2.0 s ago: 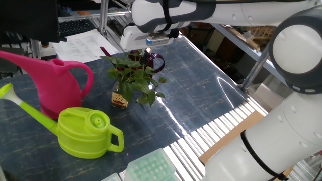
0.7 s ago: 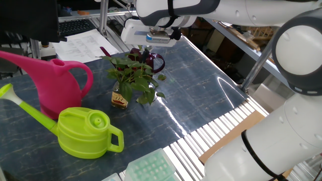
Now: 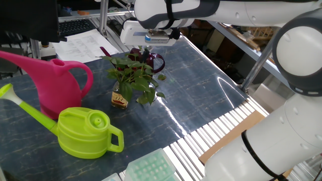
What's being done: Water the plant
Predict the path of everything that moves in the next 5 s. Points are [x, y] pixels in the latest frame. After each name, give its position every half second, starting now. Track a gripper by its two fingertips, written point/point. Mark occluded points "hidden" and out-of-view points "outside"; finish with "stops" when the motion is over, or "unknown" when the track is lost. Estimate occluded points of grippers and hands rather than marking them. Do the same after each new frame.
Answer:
gripper: [141, 62]/[141, 62] [141, 62]/[141, 62] [141, 62]/[141, 62] [151, 60]/[132, 60] [152, 53]/[133, 53] [154, 46]/[134, 46] [155, 43]/[135, 43] [156, 38]/[136, 37] [156, 37]/[136, 36] stops

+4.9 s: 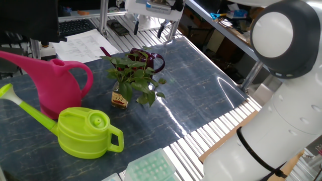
gripper: [157, 38]/[136, 34] [157, 38]/[136, 34] [157, 40]/[137, 33] [156, 40]/[137, 32] [156, 40]/[139, 30] [161, 36]/[144, 26] [163, 37]/[148, 27] [165, 38]/[151, 28] [167, 39]/[154, 28] [166, 41]/[154, 31] [165, 45]/[154, 35]

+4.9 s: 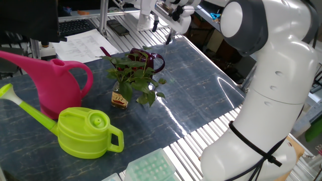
gripper: [165, 45]/[154, 34] [165, 47]/[154, 36] [165, 48]/[153, 36] [165, 48]/[154, 37] [164, 48]/[154, 37] [162, 51]/[152, 41] [160, 55]/[151, 45] [158, 58]/[150, 47] [158, 61]/[149, 50] [158, 62]/[150, 51] [158, 64]/[150, 53]

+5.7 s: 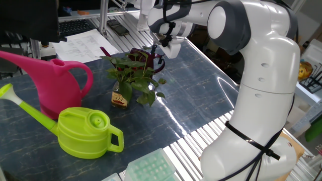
dark purple watering can: [140, 64] [140, 66] [140, 66] [141, 65] [144, 59] [145, 57] [146, 53] [149, 47] [151, 44] [152, 42] [153, 39]
gripper: [159, 65]/[150, 54] [159, 65]/[150, 54] [156, 61]/[153, 57] [157, 55]/[154, 51] [158, 50]/[155, 46] [158, 49]/[155, 45] [160, 40]/[156, 36] [163, 36]/[159, 32] [165, 33]/[161, 29] [167, 29]/[162, 26] [167, 28]/[163, 25]

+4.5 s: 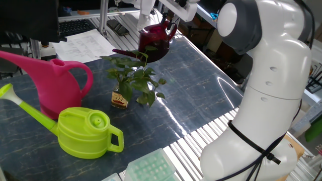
dark purple watering can: [152, 42] [153, 39] [155, 35] [155, 34] [155, 34] [156, 34] [156, 35] [158, 31] [162, 28] [168, 24] [173, 21]
gripper: [167, 29]/[162, 26] [167, 29]/[163, 25] [168, 23]/[164, 19] [170, 19]/[165, 16] [170, 19]/[165, 16] [170, 19]/[165, 15] [170, 20]/[165, 17] [172, 16]/[167, 13] [174, 14]/[169, 10] [181, 6]/[176, 3] [189, 1]/outside

